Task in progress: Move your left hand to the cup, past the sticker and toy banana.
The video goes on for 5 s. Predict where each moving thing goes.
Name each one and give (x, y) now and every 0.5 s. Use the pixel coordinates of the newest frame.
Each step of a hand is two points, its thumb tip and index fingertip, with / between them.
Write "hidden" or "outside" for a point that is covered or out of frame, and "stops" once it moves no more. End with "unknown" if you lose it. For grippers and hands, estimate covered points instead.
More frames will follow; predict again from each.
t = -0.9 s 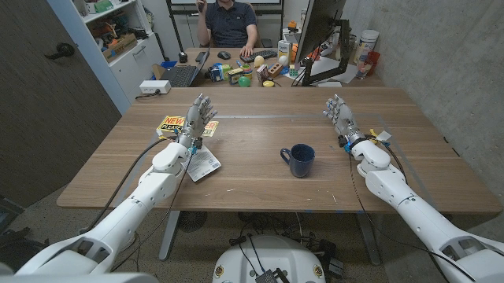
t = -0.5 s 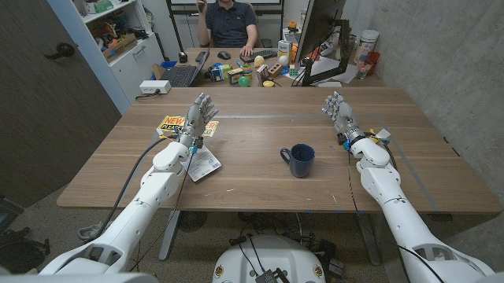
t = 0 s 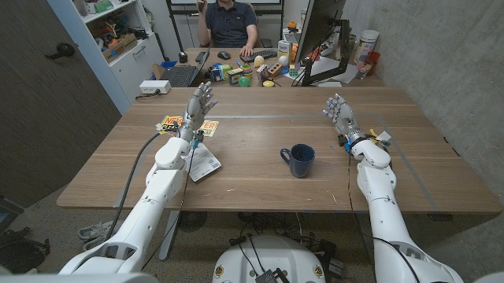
left robot hand: (217, 101)/(209, 83) (220, 78)/(219, 57) (247, 48)/(251, 36) (286, 51)/(295, 32) (313, 72)/(324, 53) (311, 95)/(325, 78) (310, 118)/(326, 103) (309, 141)/(328, 128) (304, 156)/(325, 143) (305, 164)/(326, 150) (304, 171)/(325, 159)

